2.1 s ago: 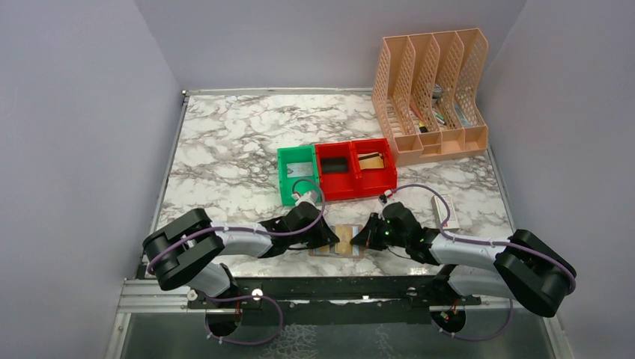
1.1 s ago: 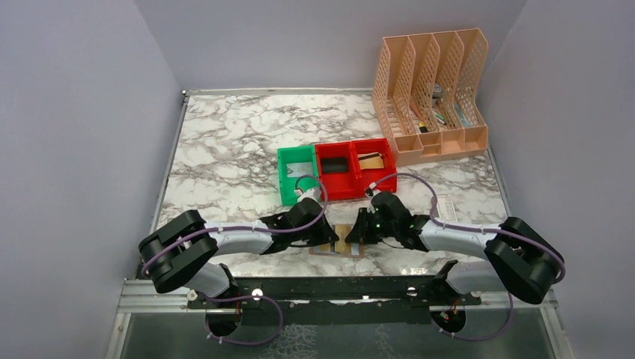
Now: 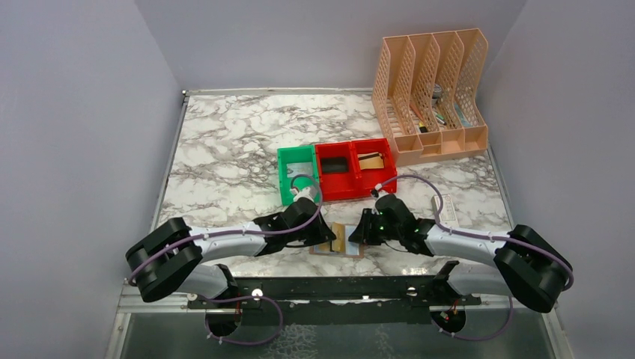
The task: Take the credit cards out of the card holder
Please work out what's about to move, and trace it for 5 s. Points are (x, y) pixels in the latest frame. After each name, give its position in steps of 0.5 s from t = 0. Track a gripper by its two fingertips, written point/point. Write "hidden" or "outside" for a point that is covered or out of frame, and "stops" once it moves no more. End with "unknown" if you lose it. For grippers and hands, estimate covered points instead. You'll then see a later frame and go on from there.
gold credit card: (336, 237) (328, 235) (319, 229) (319, 230) (320, 227) (322, 222) (328, 221) (337, 218) (343, 217) stops
robot's left gripper: (335, 236)/(335, 236) (327, 232)/(327, 232) (317, 228)/(317, 228) (314, 229)/(314, 229) (317, 225)/(318, 225) (319, 220)/(319, 220) (322, 221)/(322, 221) (333, 218)/(333, 218) (338, 218)/(338, 218) stops
robot's right gripper: (350, 238)/(353, 238) (349, 235)/(352, 235) (335, 235)/(338, 235) (338, 236)/(343, 236) (351, 215)/(361, 215) (373, 194)/(388, 194) (359, 206)/(373, 207) (357, 213)/(361, 213) (355, 214)/(357, 214) (353, 216)/(354, 216) (352, 218)/(352, 218)

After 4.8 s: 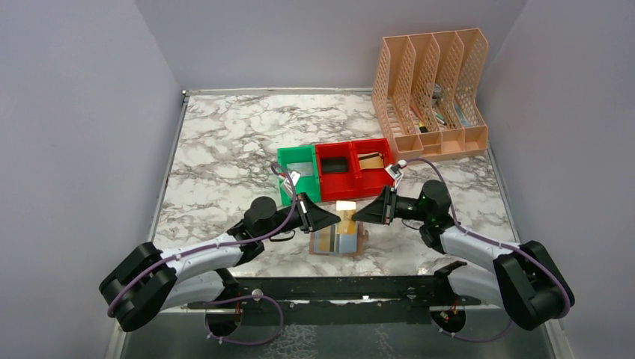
gold credit card: (346, 218) (347, 220) (347, 219) (347, 218) (356, 199) (368, 175) (379, 152) (370, 162) (370, 162) hidden hidden
robot's left gripper: (340, 217)/(340, 217) (340, 219)/(340, 219) (341, 218)/(341, 218) (337, 221)/(339, 221) (316, 223)/(331, 221) (290, 207)/(317, 207) (259, 189)/(289, 187) (248, 188)/(278, 188) (241, 187)/(271, 186) stops
robot's right gripper: (352, 217)/(353, 217) (353, 222)/(353, 222) (352, 220)/(352, 220) (353, 222)/(353, 222) (360, 194)/(361, 194) (384, 169)/(385, 169) (383, 156)/(384, 155) (376, 157)/(377, 156) (375, 156)/(375, 155) (369, 158)/(370, 156) (368, 162)/(369, 158)

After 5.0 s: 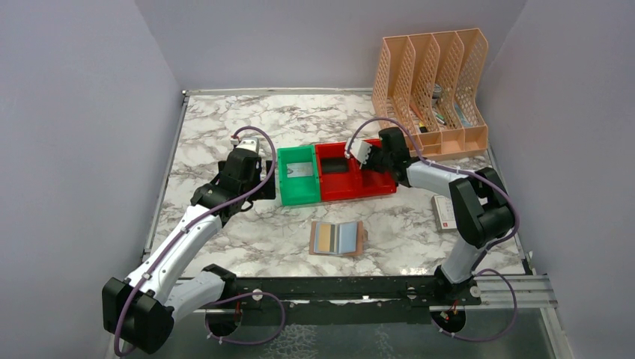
robot's right gripper: (368, 162)/(369, 158) (366, 160)/(368, 155) (368, 165)/(370, 165) (369, 172)/(370, 172) (370, 169)/(371, 169) (369, 170)/(369, 170) (368, 165)/(369, 165) (369, 154)/(376, 153) (364, 164)/(388, 167) (325, 201)/(338, 199) (316, 226)/(329, 222)

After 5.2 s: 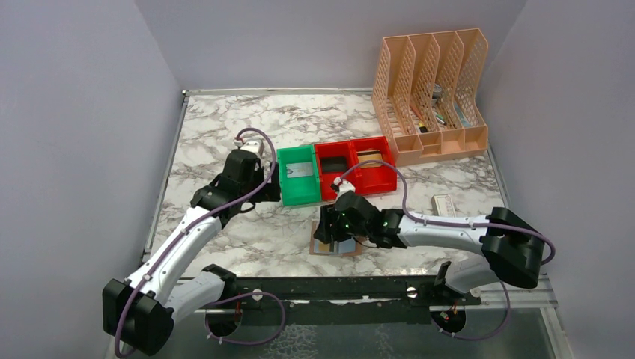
robot's left gripper: (251, 188)/(280, 189) (284, 207)/(306, 209) (308, 222)/(324, 226) (316, 231)/(324, 233) (313, 233)/(318, 235) (312, 233)/(318, 235) (312, 233)/(318, 235) (313, 228)/(325, 230) (315, 233)/(322, 235) stops
robot's right gripper: (316, 234)/(328, 230) (329, 238)/(339, 238) (337, 236)/(339, 236) (337, 236)/(337, 236) (336, 234)/(339, 235) stops

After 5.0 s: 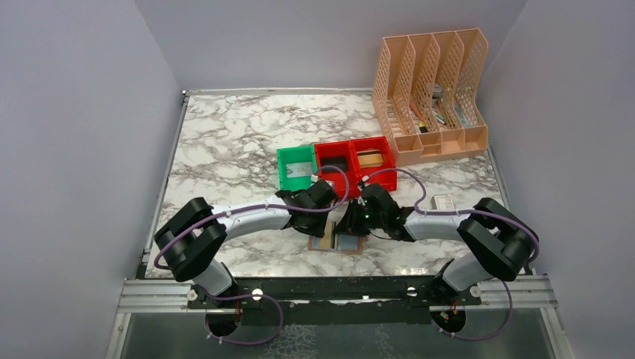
gold card with black stripe: (327, 235) (329, 235) (330, 235) (331, 235) (333, 233) (334, 233) (335, 231) (331, 232) (334, 232) (342, 231) (344, 233)
robot's left gripper: (316, 233)/(322, 234) (317, 233)/(323, 234) (317, 233)/(323, 234) (316, 233)/(322, 234) (316, 232)/(322, 233) (317, 232)/(322, 233) (317, 232)/(322, 233) (317, 232)/(322, 233) (317, 232)/(322, 233) (314, 230)/(322, 232) (325, 224)/(339, 226)
robot's right gripper: (335, 231)/(337, 231) (340, 229)/(341, 229) (338, 230)/(343, 231) (339, 230)/(340, 230) (343, 227)/(344, 227) (338, 232)/(342, 233) (343, 228)/(344, 228) (338, 231)/(341, 232) (339, 230)/(340, 230) (347, 230)/(348, 230) (352, 232)/(352, 233)

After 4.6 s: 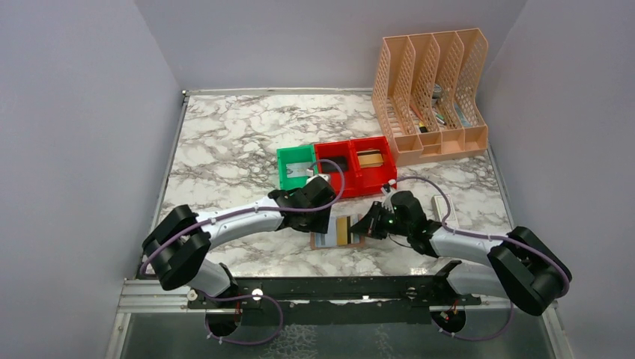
gold card with black stripe: (343, 231) (344, 233) (344, 234) (344, 233) (350, 224) (366, 200) (375, 180) (373, 174) (367, 172) (366, 169) (382, 152)
robot's left gripper: (313, 226)/(327, 228) (333, 227)/(345, 228) (335, 234)/(343, 235) (336, 236)/(342, 236) (329, 229)/(339, 230) (301, 215)/(326, 217) (269, 195)/(300, 196) (246, 189)/(277, 189) stops
robot's right gripper: (350, 229)/(351, 229) (351, 233)/(352, 233) (350, 233)/(352, 234) (348, 236)/(349, 237) (353, 229)/(354, 229) (369, 207)/(370, 207) (380, 178)/(381, 178) (374, 176)/(375, 176) (364, 176)/(365, 176) (364, 176)/(365, 176) (381, 149)/(382, 149)

